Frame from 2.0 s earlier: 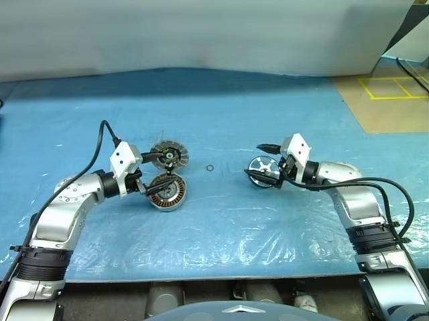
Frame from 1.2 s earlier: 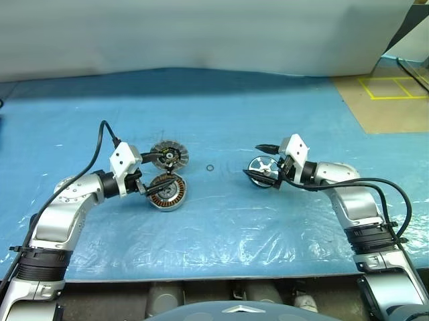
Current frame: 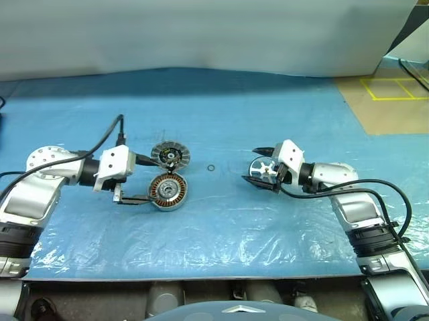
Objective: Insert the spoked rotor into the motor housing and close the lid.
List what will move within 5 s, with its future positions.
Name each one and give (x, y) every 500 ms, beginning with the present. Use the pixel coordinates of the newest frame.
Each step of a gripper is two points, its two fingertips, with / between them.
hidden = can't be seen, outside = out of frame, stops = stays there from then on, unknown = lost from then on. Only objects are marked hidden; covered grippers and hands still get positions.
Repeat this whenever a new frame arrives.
motor housing with copper coils: (167, 192) (167, 192) (167, 192) (166, 192) (165, 193) (164, 194) (176, 193) (199, 190) (201, 194) stops
round motor lid with circuit board: (170, 155) (170, 155) (170, 155) (169, 156) (167, 157) (166, 158) (180, 156) (203, 154) (209, 157) stops
left gripper: (161, 165)/(157, 199) (168, 175)/(153, 208) (170, 185)/(151, 215) (169, 189)/(150, 215) (166, 191)/(151, 212) (163, 193)/(151, 210) (175, 192)/(165, 208) (197, 188)/(187, 203) (200, 191)/(185, 207) (198, 185)/(182, 210) (173, 177)/(166, 206)
right gripper: (252, 150)/(241, 176) (251, 149)/(240, 175) (251, 148)/(240, 175) (252, 148)/(240, 174) (253, 147)/(241, 174) (253, 147)/(242, 173) (256, 149)/(244, 175) (260, 152)/(247, 179) (260, 152)/(247, 178) (252, 149)/(240, 175) (238, 148)/(226, 171)

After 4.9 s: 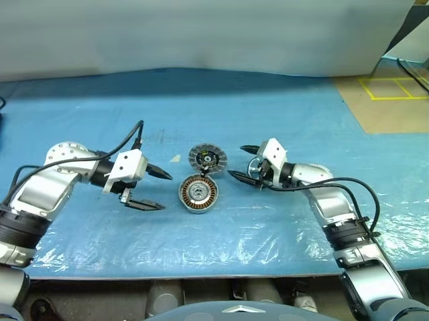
silver spoked rotor: (264, 171) (263, 170) (261, 169) (260, 169) (269, 170) (283, 174) stops
left gripper: (173, 179)/(166, 208) (171, 173)/(170, 199) (169, 167)/(174, 191) (168, 163)/(177, 185) (169, 163)/(177, 186) (173, 163)/(180, 186) (171, 164)/(180, 187) (167, 165)/(176, 186) stops
right gripper: (240, 147)/(227, 171) (230, 150)/(219, 173) (220, 152)/(211, 175) (212, 157)/(206, 175) (213, 164)/(211, 170) (230, 171)/(229, 174) (224, 164)/(221, 171) (215, 159)/(210, 171) (213, 162)/(207, 175) (211, 162)/(207, 175) (209, 167)/(208, 172)

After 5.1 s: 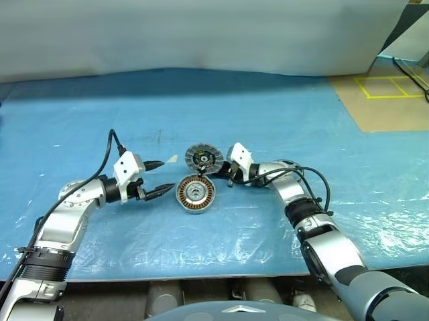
small ring washer: hidden hidden hidden hidden hidden (237, 175) (226, 177) (211, 180) (196, 182) (193, 187) (193, 193)
left gripper: (165, 162)/(175, 184) (163, 165)/(173, 185) (162, 165)/(172, 185) (162, 165)/(172, 185) (162, 163)/(172, 184) (166, 162)/(176, 185) (168, 169)/(176, 191) (169, 175)/(177, 199) (171, 182)/(177, 207) (171, 180)/(178, 205) (171, 178)/(178, 204)
right gripper: (208, 169)/(208, 172) (208, 161)/(204, 174) (204, 163)/(200, 173) (202, 167)/(200, 171) (209, 161)/(208, 167) (236, 171)/(233, 178) (225, 173)/(223, 181) (209, 175)/(209, 184) (194, 177)/(194, 187) (191, 182)/(191, 191) (192, 188)/(190, 197)

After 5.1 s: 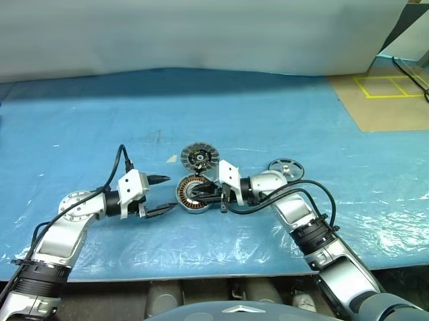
right gripper: (192, 189)/(190, 199) (191, 185)/(191, 194) (193, 185)/(193, 194) (194, 185)/(194, 194) (194, 181)/(193, 199) (193, 179)/(191, 200) (191, 181)/(191, 195) (191, 185)/(192, 189) (194, 186)/(194, 189) stops

